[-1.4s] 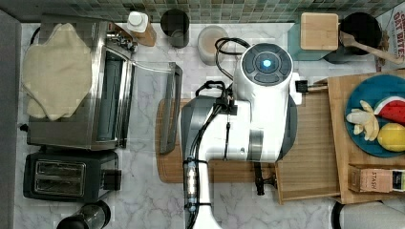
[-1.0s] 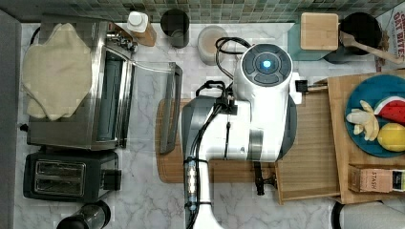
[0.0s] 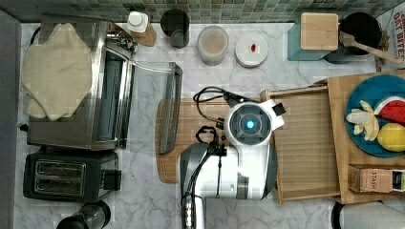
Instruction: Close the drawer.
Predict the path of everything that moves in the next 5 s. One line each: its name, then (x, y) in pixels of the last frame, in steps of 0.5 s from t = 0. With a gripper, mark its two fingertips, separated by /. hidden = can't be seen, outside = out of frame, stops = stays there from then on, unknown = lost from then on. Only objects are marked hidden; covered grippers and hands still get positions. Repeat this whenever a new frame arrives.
wooden drawer with black handle: (306, 144) (306, 144) (306, 144) (306, 144) (306, 144) (316, 143) (346, 140) (359, 138) stops
gripper: (242, 131)/(237, 129) (237, 140)/(231, 139) (235, 135)/(230, 135) (236, 138)/(231, 139) (238, 144)/(233, 145) (257, 145)/(252, 146) (288, 141)/(283, 142) (308, 138)/(304, 139) stops

